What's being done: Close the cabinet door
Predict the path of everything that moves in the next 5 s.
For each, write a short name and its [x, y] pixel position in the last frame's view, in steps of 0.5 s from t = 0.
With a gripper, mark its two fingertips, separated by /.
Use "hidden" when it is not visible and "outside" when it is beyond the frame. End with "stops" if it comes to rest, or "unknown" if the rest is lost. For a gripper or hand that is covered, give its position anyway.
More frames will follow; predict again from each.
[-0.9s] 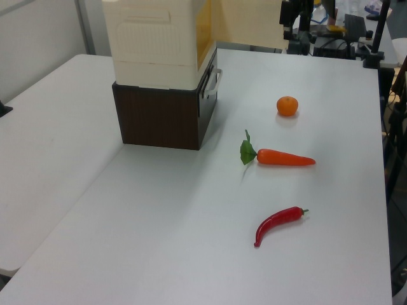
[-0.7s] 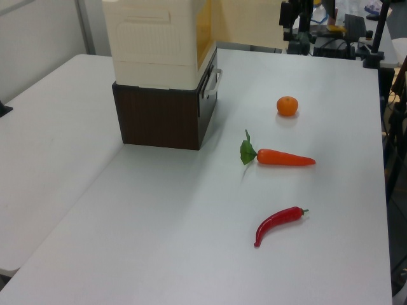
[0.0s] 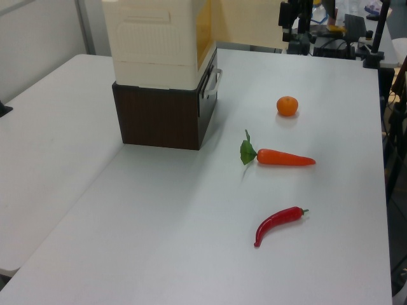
cream cabinet door: [252, 18] [252, 18] [252, 18] [252, 18] [252, 18] [248, 22] [233, 27] [214, 30] [205, 30] stops
gripper: [301, 34]/[287, 42] [295, 40]/[292, 42] [304, 30]/[304, 30] [310, 23]/[310, 23] [294, 21]/[294, 22] [275, 30]/[276, 30] [252, 44]/[252, 45] [215, 59]/[215, 60] [206, 53]/[205, 54] [201, 50]/[200, 51] [221, 64]/[221, 65]

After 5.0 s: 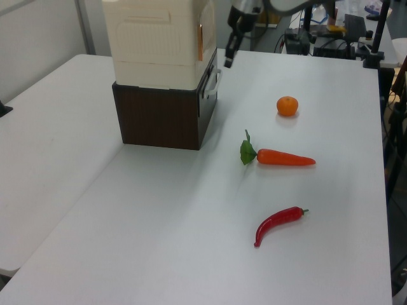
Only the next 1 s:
gripper: [224, 64]/[224, 65] [273, 56]/[269, 59] [301, 37]/[286, 48]

